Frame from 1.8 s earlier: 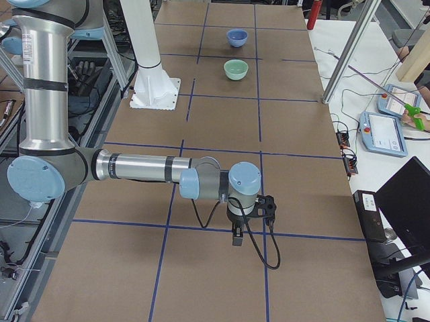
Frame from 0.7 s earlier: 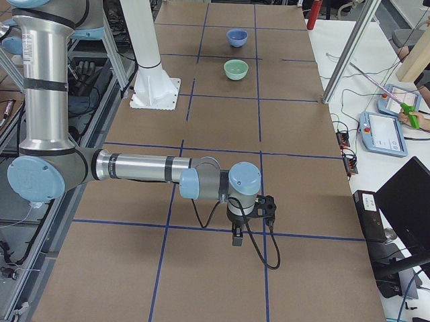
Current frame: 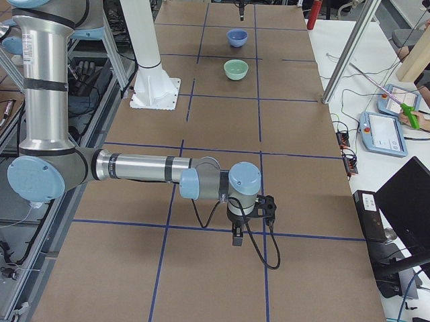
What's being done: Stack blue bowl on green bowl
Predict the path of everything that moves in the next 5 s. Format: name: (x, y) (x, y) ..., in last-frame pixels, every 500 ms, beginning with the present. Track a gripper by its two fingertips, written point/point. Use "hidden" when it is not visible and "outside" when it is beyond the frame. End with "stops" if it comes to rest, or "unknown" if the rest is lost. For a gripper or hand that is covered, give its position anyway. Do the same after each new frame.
blue bowl: (237, 38) (237, 38) (236, 35) (233, 31) (230, 27) (231, 20) (236, 10) (237, 22) (237, 41) (237, 53) (237, 59)
right gripper: (242, 20)/(242, 17) (239, 32)/(239, 28) (236, 33)/(236, 30) (233, 28)/(233, 26) (230, 23)/(230, 22) (231, 16)/(231, 15) (235, 6)/(235, 4) (235, 18)/(235, 17) (235, 37)/(235, 35) (234, 49)/(234, 47) (234, 55)/(234, 53)

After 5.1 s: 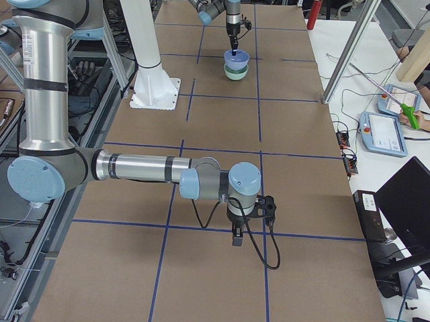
right gripper: (234, 56)/(234, 54) (235, 56)/(235, 53) (237, 53)/(236, 49) (242, 40)/(242, 37) (251, 19)/(251, 16) outside outside outside outside outside outside

